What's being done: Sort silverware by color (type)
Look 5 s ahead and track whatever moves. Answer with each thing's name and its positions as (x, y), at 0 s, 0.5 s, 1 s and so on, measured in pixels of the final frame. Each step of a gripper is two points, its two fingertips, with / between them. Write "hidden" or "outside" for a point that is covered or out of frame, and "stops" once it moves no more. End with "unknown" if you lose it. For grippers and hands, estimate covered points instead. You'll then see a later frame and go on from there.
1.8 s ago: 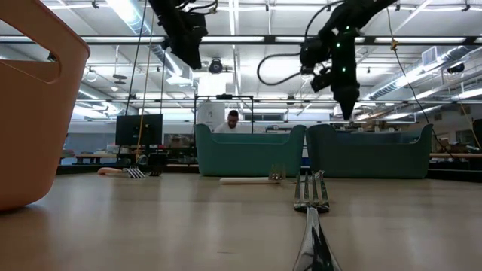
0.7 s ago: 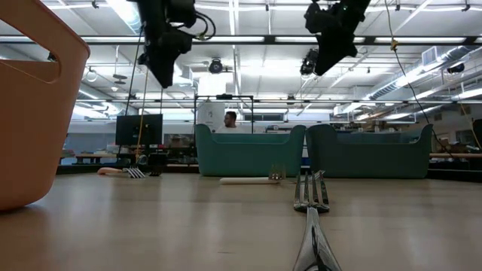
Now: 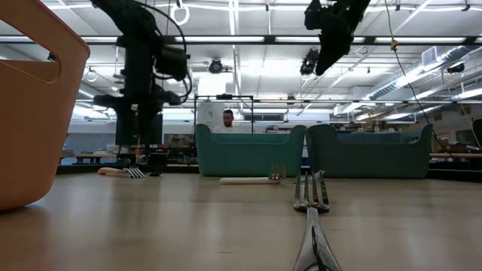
pink-handled fork: (121, 172) (121, 172) (124, 172) (127, 172) (130, 172) (130, 172) (132, 141) (172, 91) (197, 62) (214, 57) (229, 59)
robot's left gripper: (128, 139)/(140, 139) (122, 159)/(136, 159) (115, 160)/(129, 161) (119, 174)/(133, 174) (121, 176)/(127, 176) (126, 172)/(129, 172) (129, 142)/(131, 141) (175, 89)/(176, 88) (197, 63)/(198, 62) (214, 60)/(215, 59) (234, 57)/(236, 55)
robot's right gripper: (317, 72)/(319, 74) (318, 72)/(319, 74) (318, 73)/(318, 74) (318, 73)/(318, 74) (318, 73)/(318, 74) (318, 72)/(318, 74) (316, 72)/(317, 73) (309, 69)/(313, 71) (259, 36)/(265, 45) (231, 31)/(235, 41) (230, 36)/(235, 45)

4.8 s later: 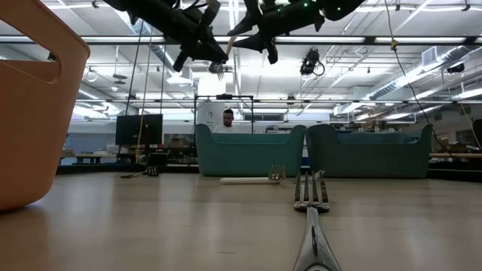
pink-handled fork: (225, 57) (235, 61) (245, 65) (312, 83) (354, 114) (361, 146) (364, 148) hidden hidden hidden hidden
robot's left gripper: (227, 60)/(227, 59) (237, 58)/(238, 57) (235, 54)/(239, 49) (217, 48)/(222, 42) (214, 48)/(220, 43) (206, 54)/(212, 49) (202, 58)/(208, 54) (201, 60)/(207, 56) (189, 80)/(196, 75) (137, 119)/(147, 118) (132, 145)/(143, 145)
robot's right gripper: (229, 34)/(234, 44) (232, 40)/(234, 44) (238, 47)/(239, 49) (306, 72)/(307, 72) (338, 117)/(338, 117) (346, 139)/(346, 137) (356, 131)/(356, 129) (335, 120)/(338, 118) (317, 88)/(322, 88) (312, 87)/(317, 86) (312, 87)/(316, 87)

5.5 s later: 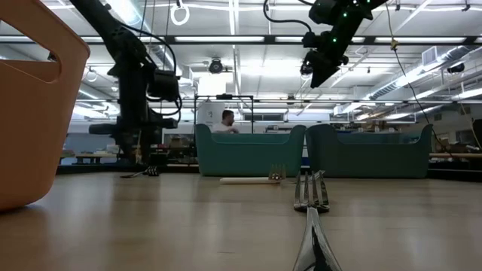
black fork: (140, 174) (139, 174) (138, 162) (137, 143) (154, 100) (200, 58) (211, 45) (144, 21) hidden hidden hidden
robot's left gripper: (131, 165)/(143, 164) (129, 180)/(141, 179) (131, 179)/(133, 179) (138, 152)/(138, 152) (150, 100)/(150, 99) (204, 56)/(205, 56) (221, 50)/(221, 49) (172, 14)/(172, 14) outside outside outside
robot's right gripper: (312, 87)/(316, 86) (313, 88)/(317, 87) (313, 88)/(317, 87) (313, 88)/(317, 87) (311, 87)/(315, 86) (274, 49)/(277, 55) (259, 29)/(262, 36) (260, 33)/(263, 39) (265, 44)/(269, 49) stops

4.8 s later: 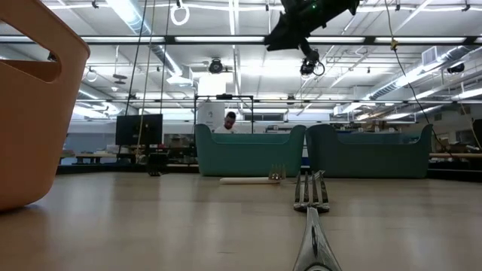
gold fork with pale green handle: (276, 175) (276, 175) (276, 175) (276, 175) (276, 175) (276, 175) (276, 175) (276, 175) (278, 175) (267, 125) (260, 52)
robot's left gripper: outside outside outside outside (160, 40)/(165, 40) (179, 52)/(183, 51) (174, 56)/(178, 56) (170, 57)/(174, 57) (170, 58)/(174, 58) stops
robot's right gripper: (264, 42)/(268, 48) (264, 40)/(266, 46) (270, 42)/(273, 48) (287, 36)/(289, 43) (284, 66)/(288, 73) (272, 108)/(284, 114) (262, 143)/(279, 149) (269, 170)/(287, 174) (273, 183)/(286, 185) (266, 144)/(271, 146) (253, 36)/(255, 38)

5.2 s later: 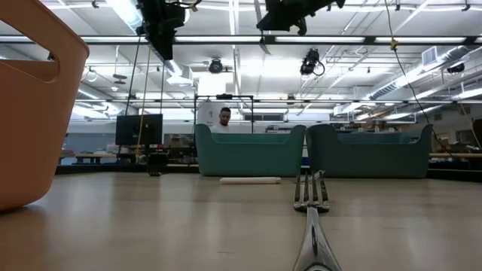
gold fork with pale green handle: (261, 26) (262, 68) (264, 110) (266, 144) hidden hidden hidden hidden hidden hidden hidden
robot's left gripper: (166, 59)/(170, 59) (170, 58)/(174, 58) (173, 57)/(178, 56) (173, 57)/(178, 56) (170, 58)/(175, 58) (156, 97)/(163, 96) (154, 128)/(162, 127) (154, 149)/(164, 147) (153, 162)/(163, 160) (149, 175)/(159, 174) (131, 180)/(143, 179)
robot's right gripper: (259, 27)/(261, 28) (265, 92)/(265, 93) (268, 130)/(268, 130) (263, 144)/(264, 143) (258, 112)/(260, 110) (279, 39)/(284, 38) (273, 25)/(278, 27) stops

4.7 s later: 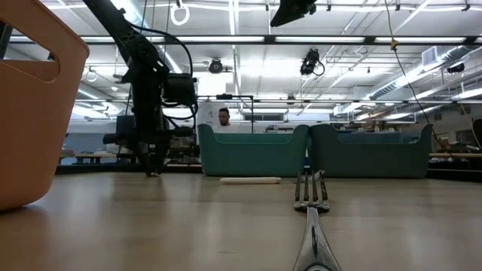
black fork: (154, 172) (146, 171) (153, 177) (152, 177) (151, 176) (148, 151) (128, 49) (132, 1) hidden hidden hidden
robot's left gripper: (147, 176)/(158, 176) (128, 180)/(141, 180) (153, 165)/(164, 164) (151, 173)/(162, 173) (150, 180)/(152, 180) (149, 152)/(150, 152) (114, 54)/(114, 53) outside outside outside outside
robot's right gripper: (271, 25)/(276, 25) (272, 25)/(276, 25) (272, 25)/(276, 25) (272, 25)/(276, 25) (272, 26)/(276, 26) (273, 27)/(277, 26) (274, 28)/(278, 28) (273, 28)/(278, 29) (267, 14)/(273, 21) outside/(268, 5) outside/(268, 3)

